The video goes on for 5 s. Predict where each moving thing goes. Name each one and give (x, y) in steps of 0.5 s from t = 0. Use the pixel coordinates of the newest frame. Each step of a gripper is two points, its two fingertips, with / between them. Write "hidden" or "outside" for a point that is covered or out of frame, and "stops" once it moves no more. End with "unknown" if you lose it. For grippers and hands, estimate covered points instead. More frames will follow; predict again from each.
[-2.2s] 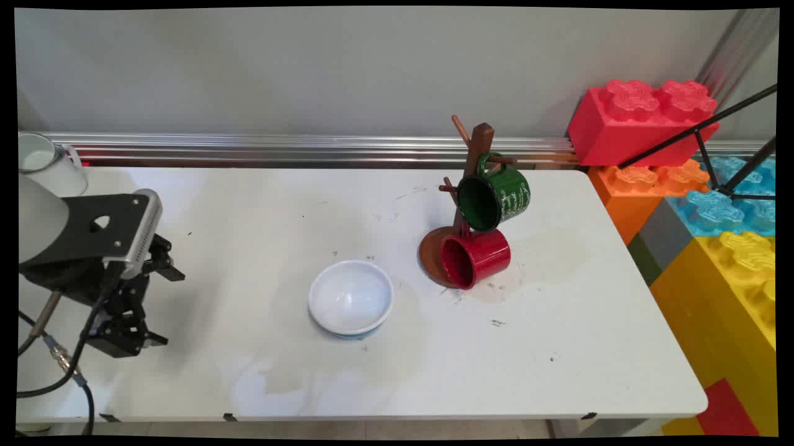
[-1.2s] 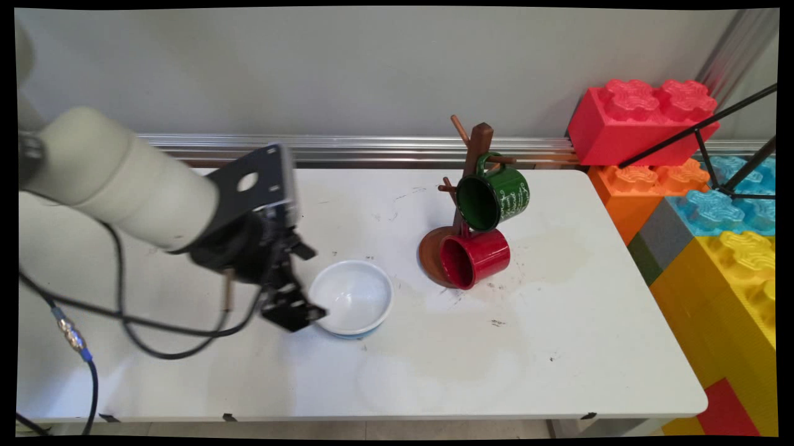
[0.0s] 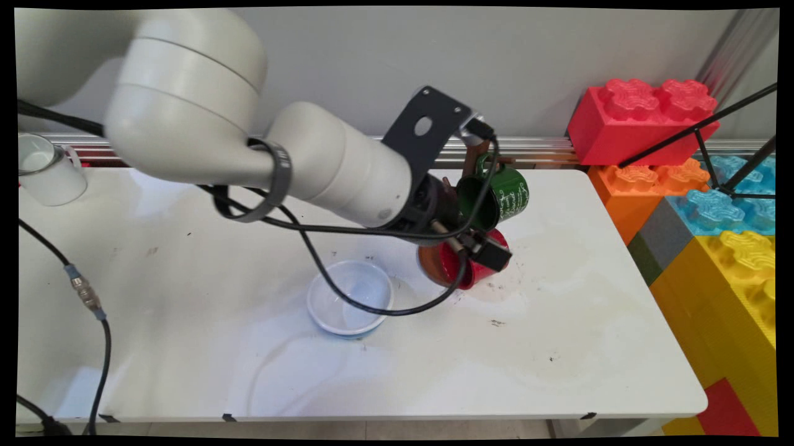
robot gripper: (464, 216)/(502, 256) (479, 206)/(522, 243) (486, 199)/(531, 229) (487, 199)/(533, 224) (489, 198)/(535, 219) (491, 198)/(537, 215) (493, 198)/(540, 212) (500, 200)/(529, 206) (503, 199)/(515, 200) (502, 198)/(509, 198) (517, 199)/(524, 198)

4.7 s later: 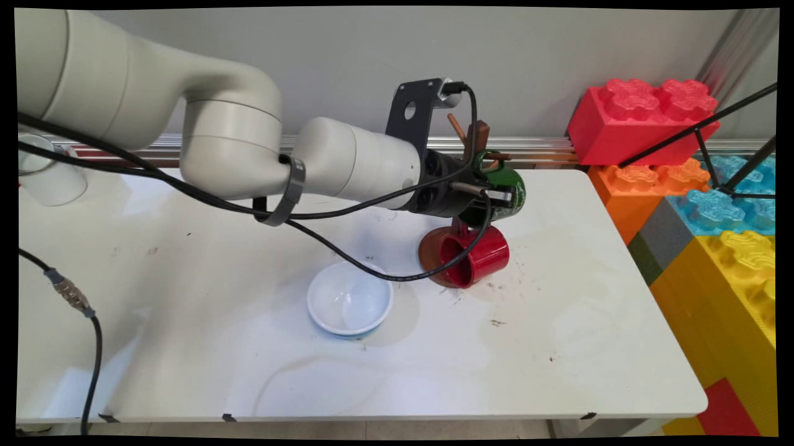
green mug: (490, 193) (514, 196) (530, 203) (544, 210) (548, 216) (535, 230) (499, 241) (445, 247) (409, 256) (399, 258) (383, 250)
robot gripper: (501, 198)/(509, 198) (524, 199)/(532, 198) (540, 207)/(548, 205) (555, 214)/(563, 213) (560, 221)/(568, 219) (550, 236)/(559, 236) (514, 251)/(523, 252) (457, 257)/(465, 262) (419, 268)/(426, 275) (409, 272)/(415, 280) (390, 264)/(395, 272)

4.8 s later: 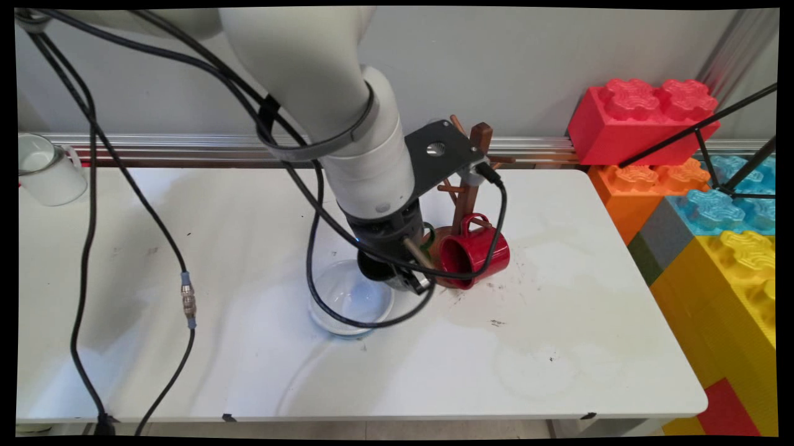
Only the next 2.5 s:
green mug: (393, 256) (366, 241) (340, 225) (333, 225) (329, 226) (325, 228)
robot gripper: (402, 271)/(408, 280) (371, 252)/(375, 261) (340, 233)/(342, 242) (331, 232)/(331, 240) (325, 233)/(324, 242) (319, 234)/(318, 243)

